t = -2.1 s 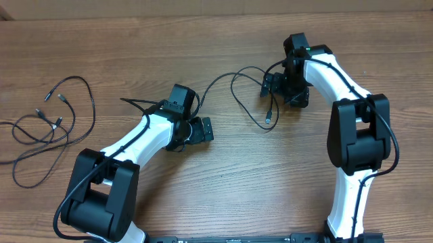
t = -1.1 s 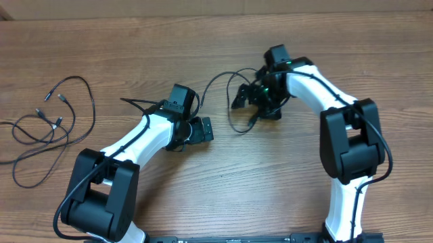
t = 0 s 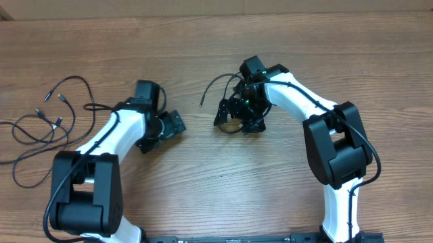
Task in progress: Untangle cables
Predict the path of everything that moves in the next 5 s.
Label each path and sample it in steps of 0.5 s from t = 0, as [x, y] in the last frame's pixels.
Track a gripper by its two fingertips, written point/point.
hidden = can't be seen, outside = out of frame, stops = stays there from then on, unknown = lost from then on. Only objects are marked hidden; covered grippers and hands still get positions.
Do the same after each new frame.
short black USB cable: [229, 100] [229, 101] [229, 99] [228, 101] [227, 104] [225, 109] [224, 114] [225, 110] stops
robot's left gripper: [153, 145]/[178, 129] [147, 145]/[172, 128] [147, 145]/[172, 128] [147, 145]/[172, 128] [147, 145]/[172, 128] [147, 145]/[172, 128] [147, 145]/[172, 128] [147, 145]/[172, 128] [147, 145]/[172, 128] [158, 139]/[158, 139] [160, 108]/[170, 104]
robot's right gripper: [216, 126]/[242, 132] [222, 131]/[249, 136] [215, 121]/[241, 124] [209, 116]/[233, 121] [196, 123]/[219, 124] [175, 149]/[200, 145] [181, 135]/[206, 130] [240, 87]/[265, 92] [296, 84]/[324, 94] [304, 83]/[331, 94] [304, 83]/[331, 94]

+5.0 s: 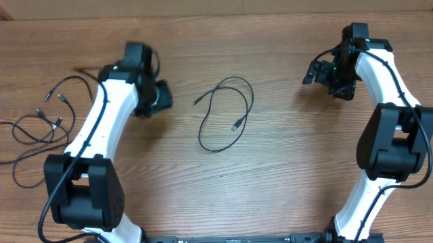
short black USB cable: [225, 110] [225, 110] [211, 117] [177, 127] stops
robot's left gripper: [161, 106]/[173, 101] [196, 116]/[213, 117] [174, 141]/[174, 141] [131, 149]/[149, 149] [152, 112]/[174, 107] [207, 122]/[207, 122] [202, 128]/[215, 129] [202, 137]/[212, 137] [207, 129]/[214, 130] [208, 129]/[212, 129] [210, 130]/[215, 130]

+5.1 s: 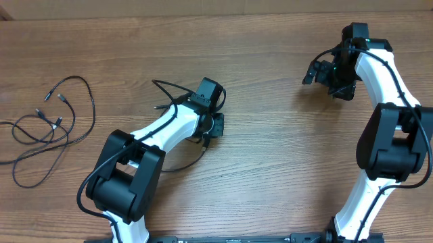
robot's left gripper: [213, 131]/[214, 131] [213, 134]/[215, 134] [209, 137]/[212, 136] [202, 133]/[215, 130] [200, 123]/[212, 119] [204, 115]/[212, 112] [206, 115]/[207, 115] [206, 115]/[207, 115] [207, 115]/[207, 115] [207, 117]/[212, 116] [207, 117]/[207, 117]

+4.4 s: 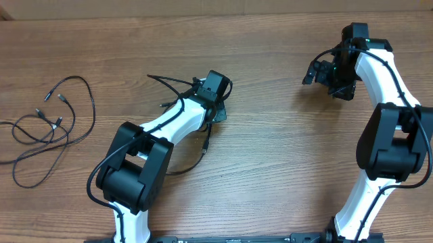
short black USB cable: [182, 128] [177, 128] [171, 129] [170, 128] [170, 128] [170, 129] [170, 129] [170, 129] [170, 128] [168, 126] [166, 134]
robot's left gripper: [207, 116]/[213, 115] [208, 116]/[208, 116] [188, 97]/[189, 97] [180, 112]/[198, 112] [191, 141]/[205, 144] [189, 151]/[192, 151] [189, 144]/[199, 146] [195, 138]/[196, 138] [194, 135]/[194, 135] [181, 92]/[181, 92] [182, 149]/[182, 149]

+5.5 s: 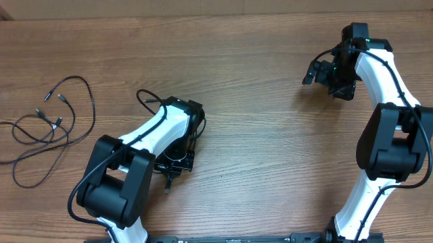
short black USB cable: [168, 140] [164, 135] stops
robot's left gripper: [169, 179]/[170, 179] [142, 177]/[153, 178] [126, 172]/[149, 169] [124, 128]/[152, 120] [151, 115]/[178, 103] [159, 113]/[183, 101] [159, 117]/[179, 106] [163, 113]/[183, 103] [165, 117]/[180, 110] [155, 118]/[177, 108] [157, 107]/[180, 94]

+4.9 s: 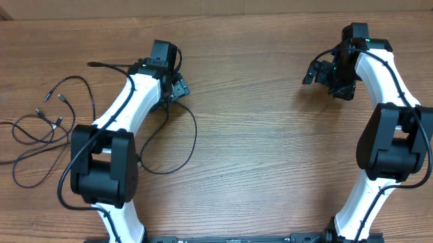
robot's left gripper: [156, 104]/[179, 91] [167, 109]/[177, 104] [174, 122]/[188, 118] [169, 125]/[175, 124] [183, 119]/[183, 119] [182, 113]/[191, 109] [180, 113]/[195, 105] [181, 113]/[193, 108] [186, 112]/[186, 112] [173, 98]/[173, 98] [145, 93]/[145, 93]

